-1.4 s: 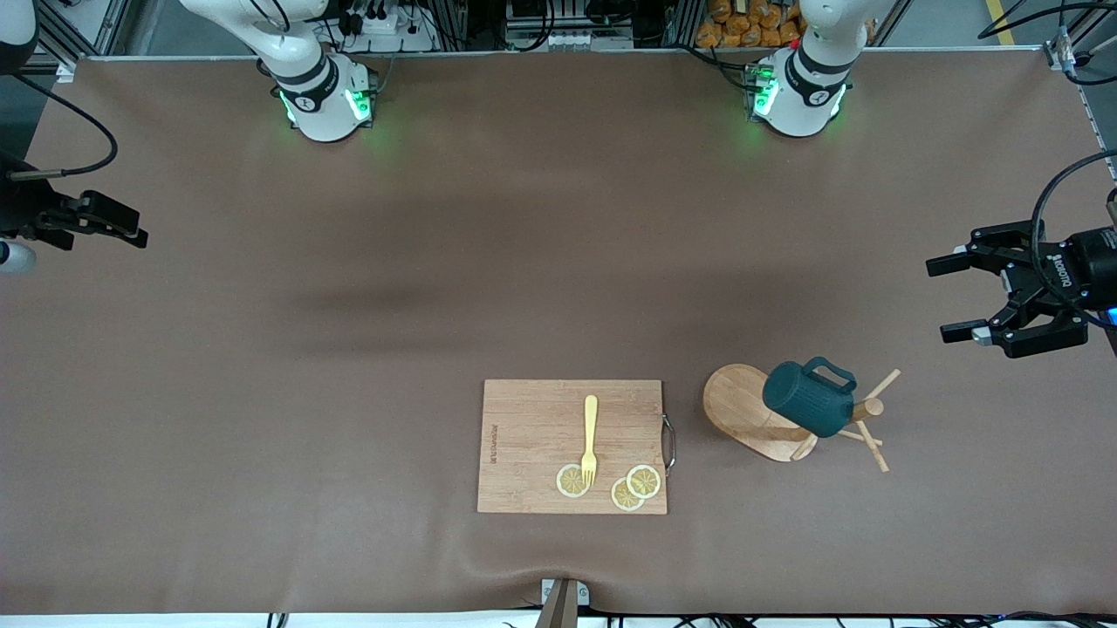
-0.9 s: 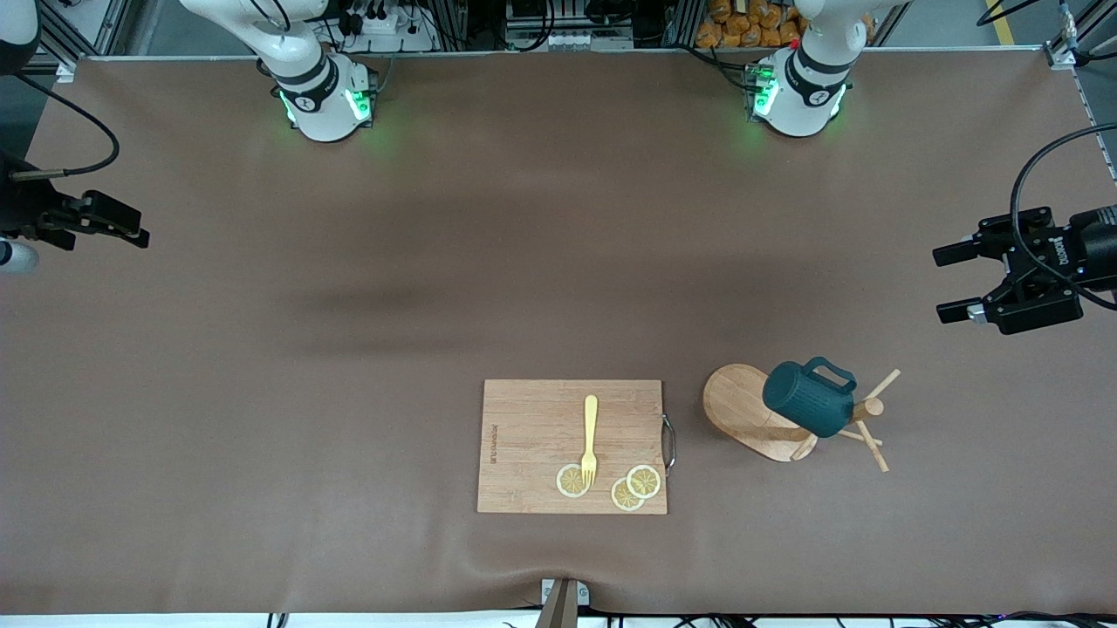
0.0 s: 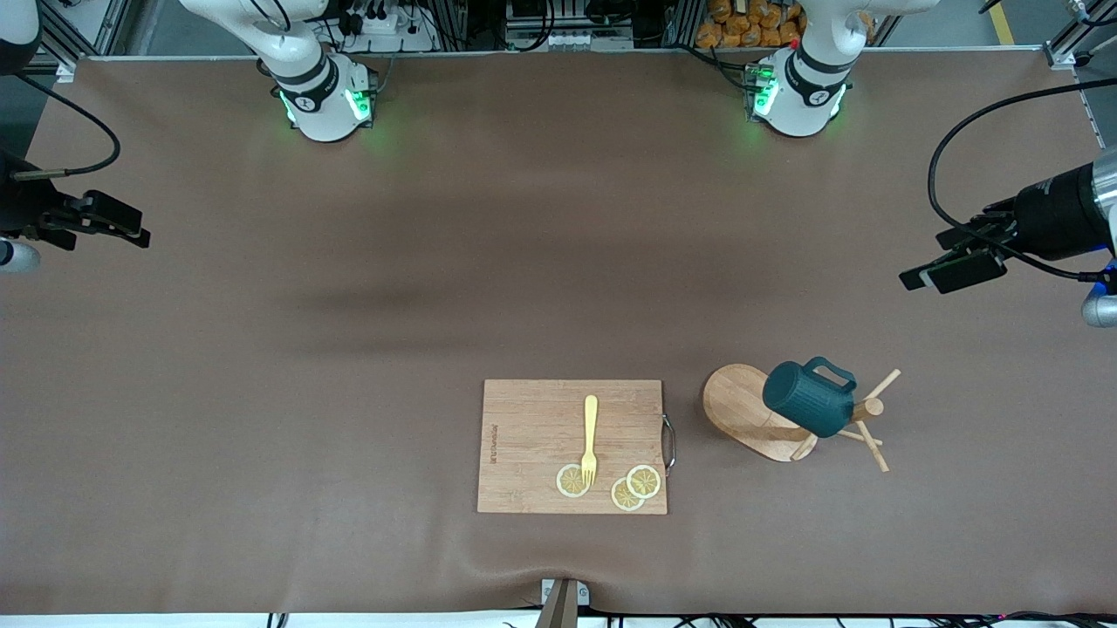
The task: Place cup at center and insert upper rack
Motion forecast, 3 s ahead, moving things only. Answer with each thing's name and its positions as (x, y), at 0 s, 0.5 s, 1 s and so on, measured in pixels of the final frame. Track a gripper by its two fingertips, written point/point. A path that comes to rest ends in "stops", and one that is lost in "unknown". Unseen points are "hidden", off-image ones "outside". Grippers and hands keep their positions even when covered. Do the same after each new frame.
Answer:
robot's left gripper: (901, 286)/(933, 248) (916, 255)/(978, 236) (934, 226)/(1007, 212) (948, 223)/(1020, 210) (949, 211)/(1022, 199) (932, 204)/(1005, 197) (918, 206)/(991, 201)

